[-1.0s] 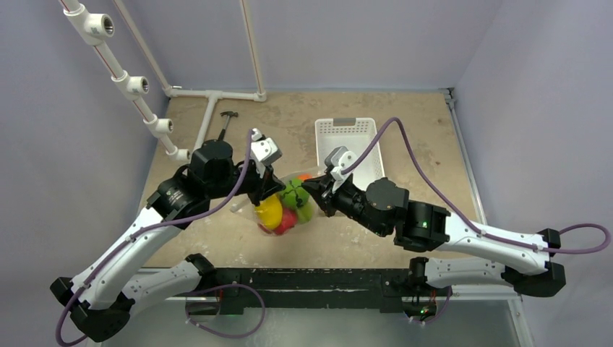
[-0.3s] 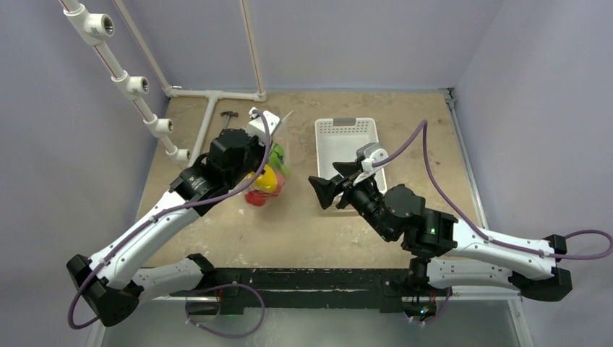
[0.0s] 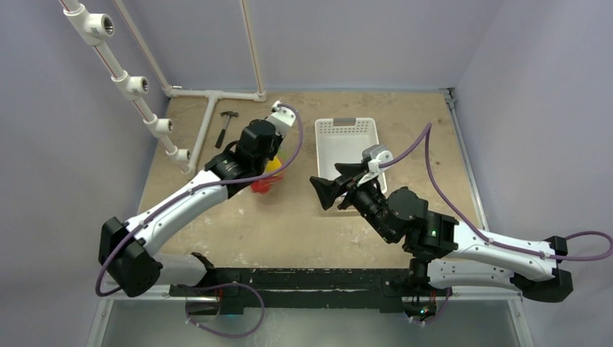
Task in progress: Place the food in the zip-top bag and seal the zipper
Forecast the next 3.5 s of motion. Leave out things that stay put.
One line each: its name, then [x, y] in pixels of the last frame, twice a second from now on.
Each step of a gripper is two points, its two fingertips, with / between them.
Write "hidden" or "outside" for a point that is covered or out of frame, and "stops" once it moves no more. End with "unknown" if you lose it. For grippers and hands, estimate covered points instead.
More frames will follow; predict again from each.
clear polka-dot zip-top bag with toy food: [269, 163] [277, 162] [283, 165] [284, 172] stops
robot's left gripper: [268, 134]/[268, 134] [285, 140]/[285, 140] [299, 168]/[299, 168] [293, 189]/[303, 194] [282, 185]/[305, 195] [269, 169]/[297, 179] [233, 147]/[262, 148] [218, 148]/[247, 148]
robot's right gripper: [312, 176]/[334, 164] [320, 175]/[342, 164] [329, 174]/[350, 165] [328, 177]/[351, 173] [327, 170]/[353, 171] [332, 142]/[360, 143] [371, 110]/[397, 116] [375, 109]/[402, 110]

